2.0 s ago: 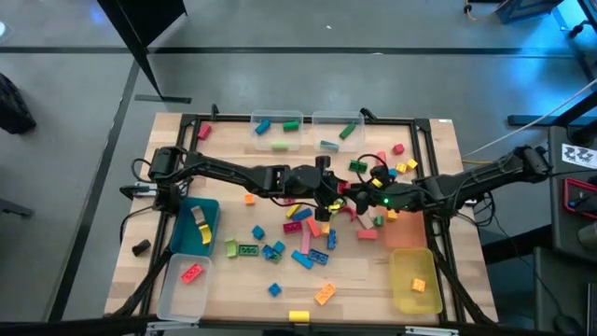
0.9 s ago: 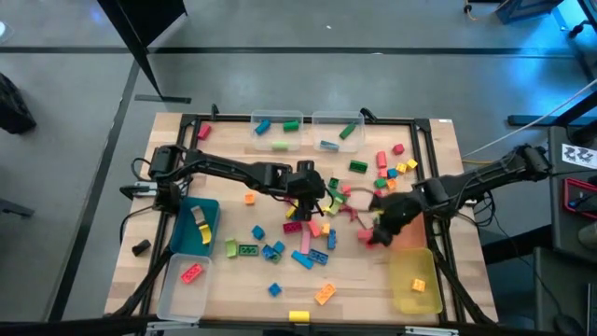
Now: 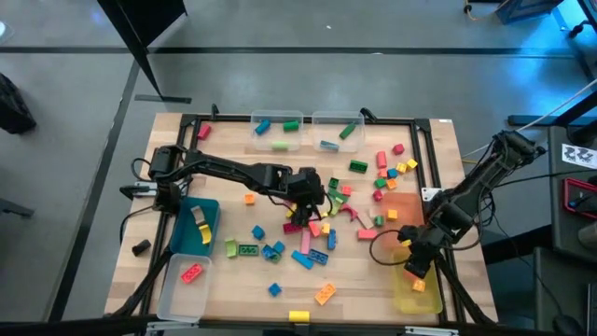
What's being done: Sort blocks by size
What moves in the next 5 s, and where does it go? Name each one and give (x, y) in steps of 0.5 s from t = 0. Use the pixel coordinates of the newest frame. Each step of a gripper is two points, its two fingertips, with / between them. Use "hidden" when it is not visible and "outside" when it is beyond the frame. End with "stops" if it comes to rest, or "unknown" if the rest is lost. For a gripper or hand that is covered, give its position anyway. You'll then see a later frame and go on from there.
robot's left gripper: (320, 197)/(318, 209) (323, 217)/(319, 230) (319, 233)/(315, 246) (323, 225)/(319, 239) (329, 218)/(327, 231) (329, 221)/(327, 234) (329, 224)/(328, 233) (322, 216)/(320, 224) (241, 247)/(241, 256) (199, 268)/(203, 278) (192, 261)/(198, 271)
robot's right gripper: (413, 272)/(418, 265) (409, 273)/(414, 265) (396, 275)/(398, 267) (378, 256)/(379, 246) (374, 250)/(375, 240) (374, 250)/(376, 239) (374, 249)/(375, 239) (370, 241)/(372, 230) (362, 218)/(366, 208) (356, 206)/(362, 198) (348, 210)/(354, 201)

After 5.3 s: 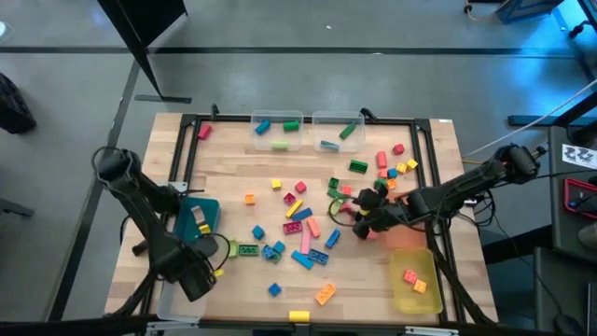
red arch block: (348, 211) (348, 211) (348, 211) hidden hidden hidden (336, 212) hidden hidden hidden (300, 193)
robot's left gripper: (198, 257)/(204, 266) (232, 225)/(238, 234) (258, 216)/(262, 226) (268, 207)/(273, 217) (283, 208)/(286, 219) (284, 203)/(287, 214) (284, 203)/(287, 215) (284, 203)/(287, 215) (284, 203)/(287, 215) (288, 206)/(291, 217) (298, 193)/(302, 203)
robot's right gripper: (347, 211)/(352, 202) (350, 207)/(355, 198) (351, 212)/(355, 204) (349, 211)/(350, 210) (331, 207)/(331, 207) (334, 211)/(335, 210) (336, 218)/(340, 209) (339, 222)/(344, 212) (331, 213)/(332, 211) (309, 198)/(310, 195) (306, 195)/(307, 193)

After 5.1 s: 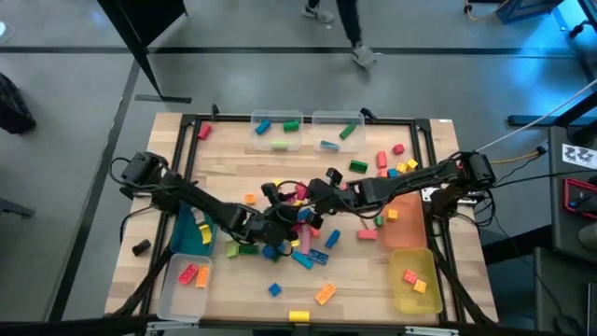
red arch block: (300, 193) (300, 192) (300, 191) (301, 197) (309, 210) (316, 217) (318, 218) (318, 218) (317, 219) (316, 219) (292, 213)
robot's left gripper: (298, 191)/(303, 201) (300, 186)/(305, 195) (302, 190)/(302, 192) (302, 192)/(302, 192) (302, 192)/(302, 192) (312, 218)/(312, 218) (314, 208)/(314, 208) (315, 207)/(316, 214) (313, 208)/(316, 215) (314, 209)/(315, 213) (315, 205)/(315, 206)
robot's right gripper: (306, 195)/(307, 193) (304, 195)/(305, 193) (304, 195)/(305, 193) (302, 199)/(306, 190) (306, 200)/(308, 196) (339, 195)/(340, 191) (343, 195)/(344, 191) (354, 189)/(356, 185) stops

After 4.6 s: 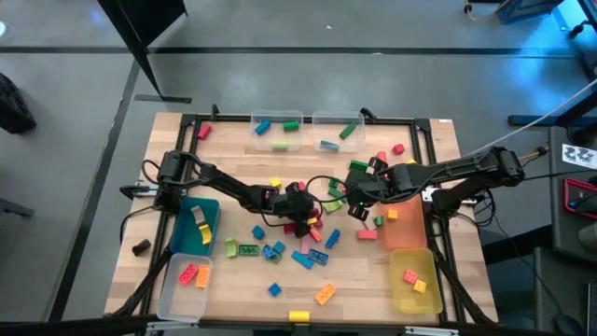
red arch block: (316, 219) (285, 211) (267, 206) hidden hidden hidden hidden hidden hidden hidden hidden
robot's left gripper: (315, 211)/(315, 212) (309, 203)/(309, 205) (233, 206)/(234, 207) (199, 205)/(201, 208) (193, 203)/(197, 210) (207, 209)/(210, 216) (209, 210)/(212, 217) (210, 211)/(214, 218) (233, 219)/(236, 225) (239, 218)/(241, 224) (239, 216)/(242, 223)
robot's right gripper: (354, 189)/(356, 185) (352, 190)/(353, 186) (344, 192)/(346, 189) (335, 198)/(339, 190) (334, 205)/(340, 196) (336, 205)/(341, 198) (337, 205)/(342, 198) (338, 205)/(341, 200) (330, 202)/(330, 202) (330, 211)/(330, 210) (330, 219)/(325, 209)

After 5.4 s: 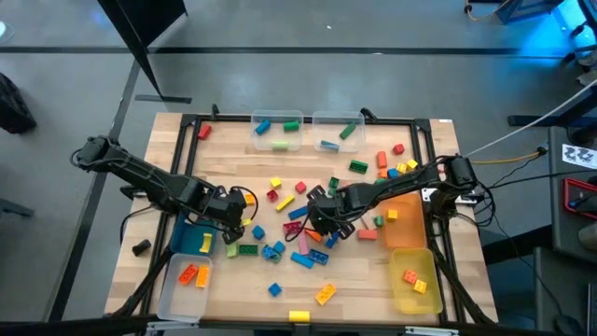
light green curved block: hidden hidden hidden hidden (286, 200) (284, 202) (281, 203) (281, 205) (281, 205) (281, 205) (255, 209)
robot's left gripper: (240, 216)/(242, 223) (241, 216)/(244, 223) (243, 216)/(245, 223) (256, 214)/(259, 221) (269, 208)/(270, 217) (270, 198)/(271, 212) (271, 194)/(273, 210) (278, 198)/(278, 213) (281, 197)/(281, 210) (281, 200)/(281, 208) (256, 205)/(257, 213)
robot's right gripper: (326, 221)/(317, 210) (326, 223)/(317, 213) (328, 221)/(322, 216) (317, 212)/(312, 205) (298, 199)/(296, 190) (295, 206)/(294, 197) (292, 206)/(291, 196) (292, 208)/(291, 199) (291, 209)/(290, 199) (292, 210)/(290, 197) (320, 209)/(318, 196)

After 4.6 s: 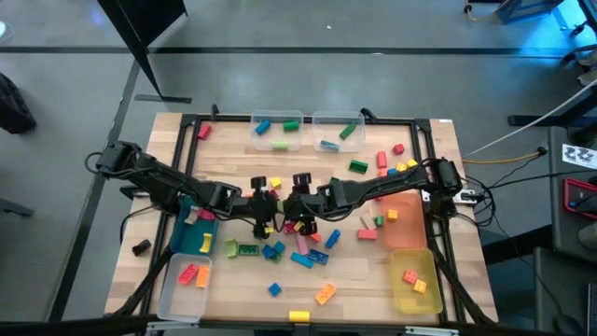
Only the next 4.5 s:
light green curved block: (281, 205) (248, 210) hidden hidden hidden hidden hidden hidden hidden hidden
robot's left gripper: (280, 201)/(281, 208) (246, 207)/(247, 215) (198, 219)/(202, 225) (192, 223)/(196, 229) (194, 222)/(198, 228) (191, 219)/(198, 228) (193, 219)/(200, 229) (195, 217)/(201, 227) (201, 218)/(207, 228) (197, 223)/(203, 234)
robot's right gripper: (293, 208)/(291, 195) (326, 211)/(324, 198) (333, 220)/(332, 207) (355, 218)/(354, 205) (347, 213)/(346, 200) (343, 212)/(343, 199) (337, 200)/(338, 188) (338, 198)/(341, 187) (336, 193)/(337, 188) (327, 161)/(329, 155)

